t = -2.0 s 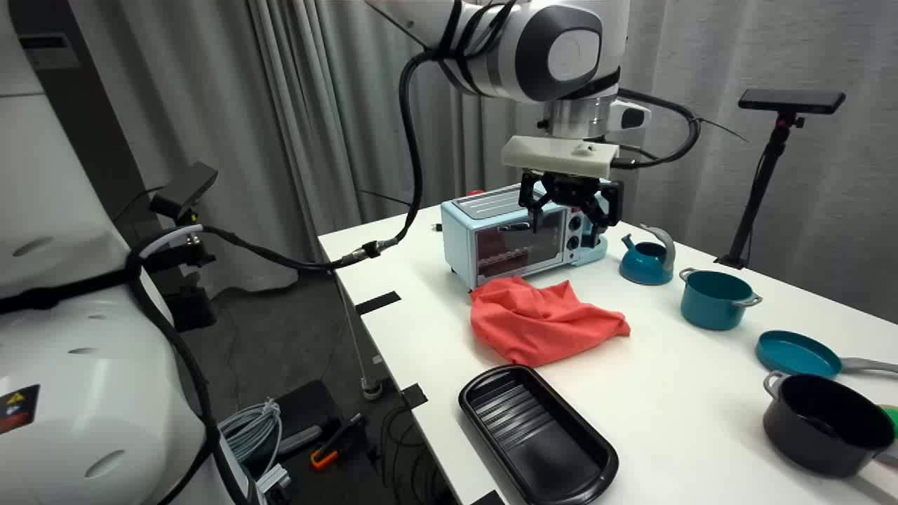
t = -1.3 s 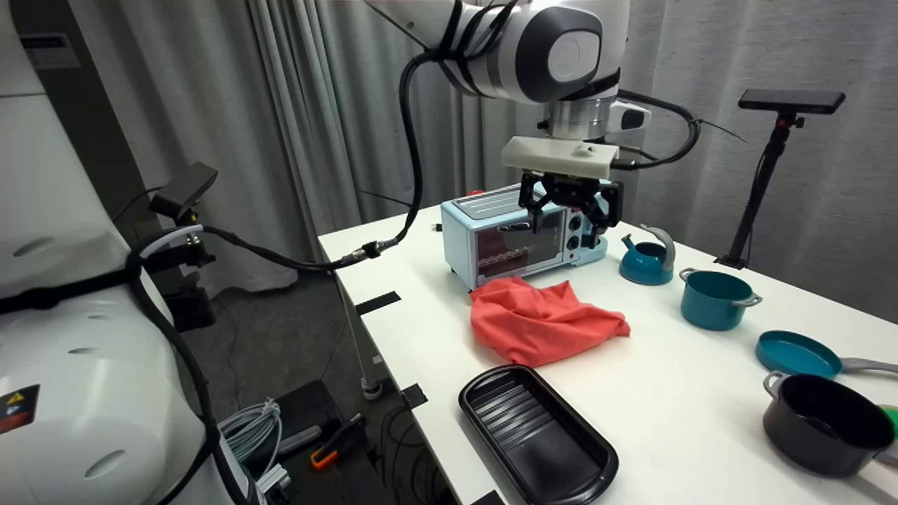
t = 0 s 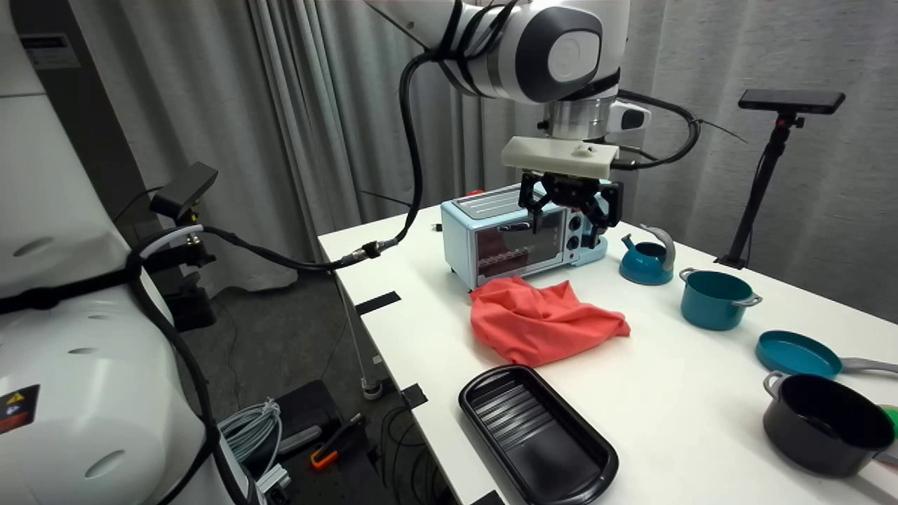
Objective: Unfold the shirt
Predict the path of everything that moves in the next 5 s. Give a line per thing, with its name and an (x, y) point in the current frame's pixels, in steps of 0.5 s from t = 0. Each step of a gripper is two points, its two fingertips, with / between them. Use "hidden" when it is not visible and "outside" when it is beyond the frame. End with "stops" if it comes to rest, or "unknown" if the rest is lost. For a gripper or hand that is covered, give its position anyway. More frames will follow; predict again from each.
gripper: (592, 246)/(541, 233) (592, 246)/(541, 233) (592, 246)/(541, 233) (592, 246)/(541, 233) (592, 246)/(541, 233) (589, 255)/(539, 241) (561, 283)/(520, 270) (541, 293)/(503, 279) (532, 304)/(503, 291) (535, 307)/(528, 304) (572, 287)/(571, 287)

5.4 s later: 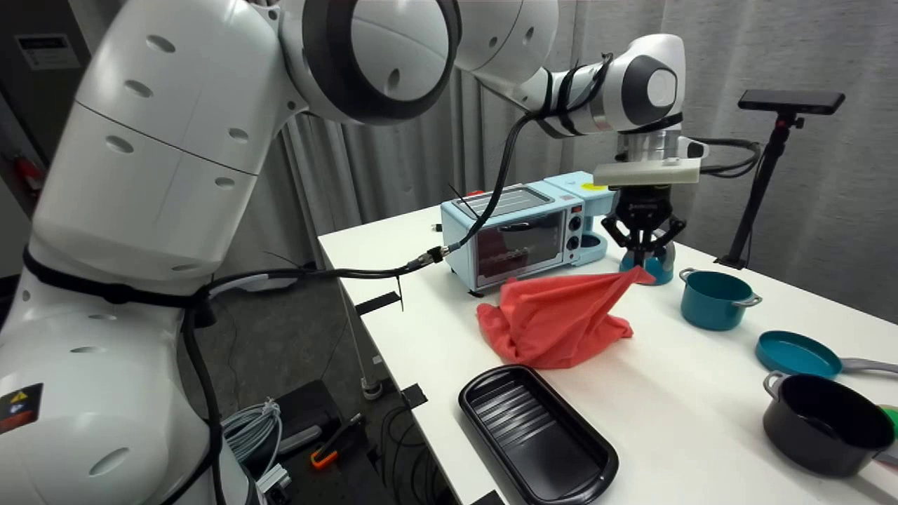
red shirt: (556, 318) (615, 332) (649, 363) (650, 365) (650, 365) (650, 365) (650, 365) (650, 363) (656, 357) (686, 351) (690, 362)
gripper: (639, 272)/(638, 272) (761, 278)/(760, 278) (835, 300)/(798, 301) (737, 269)/(679, 271) (647, 295)/(600, 290) (623, 324)/(577, 317) (604, 333)/(582, 330) (625, 310)/(623, 310) (716, 274)/(715, 275) (810, 269)/(800, 272) (818, 257)/(773, 273)

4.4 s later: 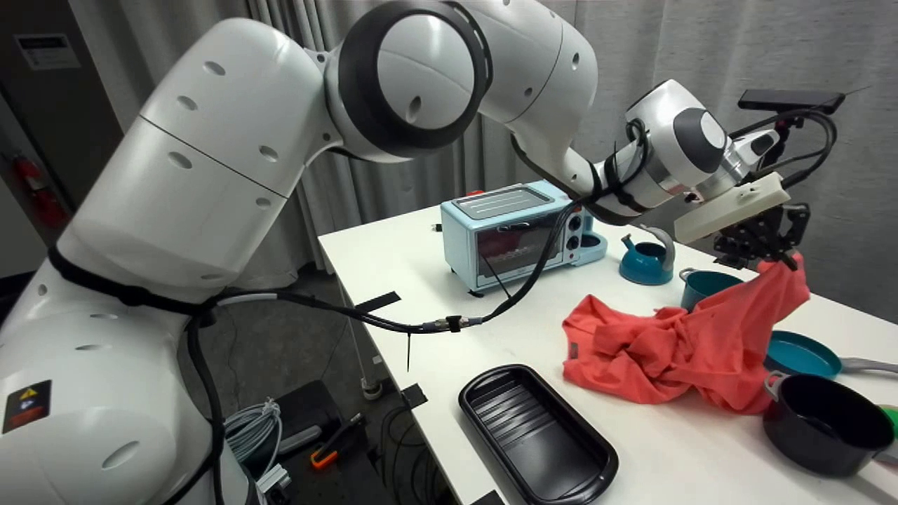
red shirt: (685, 348) (690, 361) (690, 362) (690, 362) (690, 362) (690, 362) (693, 363) (698, 366) stops
gripper: (793, 267)/(790, 268) (830, 262)/(790, 276) (738, 271)/(685, 280) (690, 334)/(641, 325) (648, 348)/(627, 340) (645, 332)/(643, 331) (664, 320)/(662, 319) (688, 317)/(672, 314) (695, 325)/(641, 315) (691, 339)/(633, 327) (667, 359)/(632, 350)

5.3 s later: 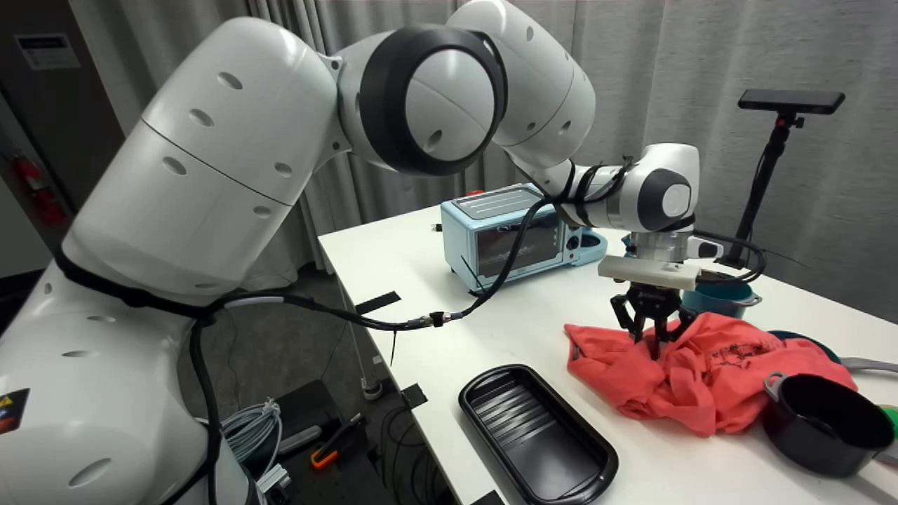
red shirt: (699, 370) (698, 367) (688, 355) stops
gripper: (657, 359)/(638, 353) (647, 316)/(645, 316) (657, 264)/(655, 263) (661, 257)/(646, 248) (676, 278)/(642, 260) (686, 327)/(644, 309) (701, 361)/(653, 342) (678, 374)/(654, 363) (659, 346)/(657, 346) (613, 280)/(612, 280) (608, 262)/(607, 262)

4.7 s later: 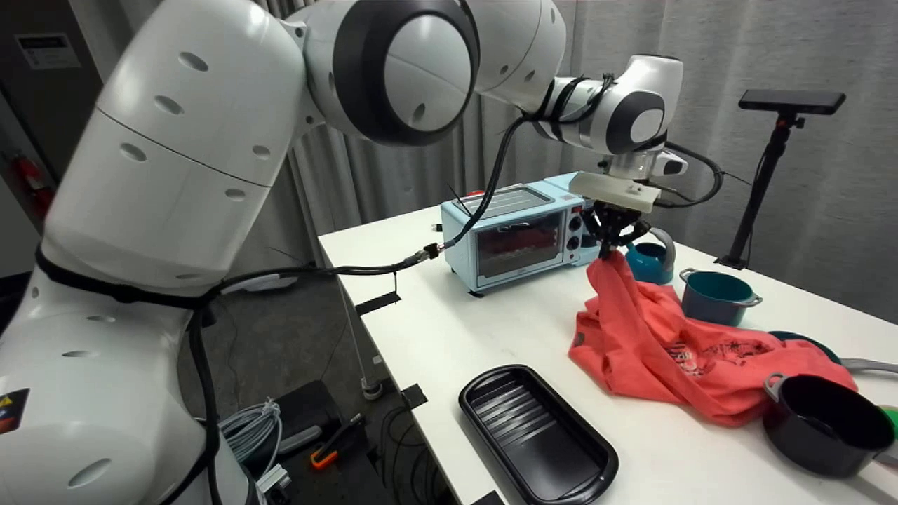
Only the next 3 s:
red shirt: (683, 351) (686, 353) (685, 361) (676, 375) stops
gripper: (606, 259)/(605, 259) (620, 288)/(618, 288) (598, 371)/(594, 369) (592, 385)/(557, 363) (678, 326)/(611, 305) (756, 253)/(676, 253) (801, 195)/(713, 207)

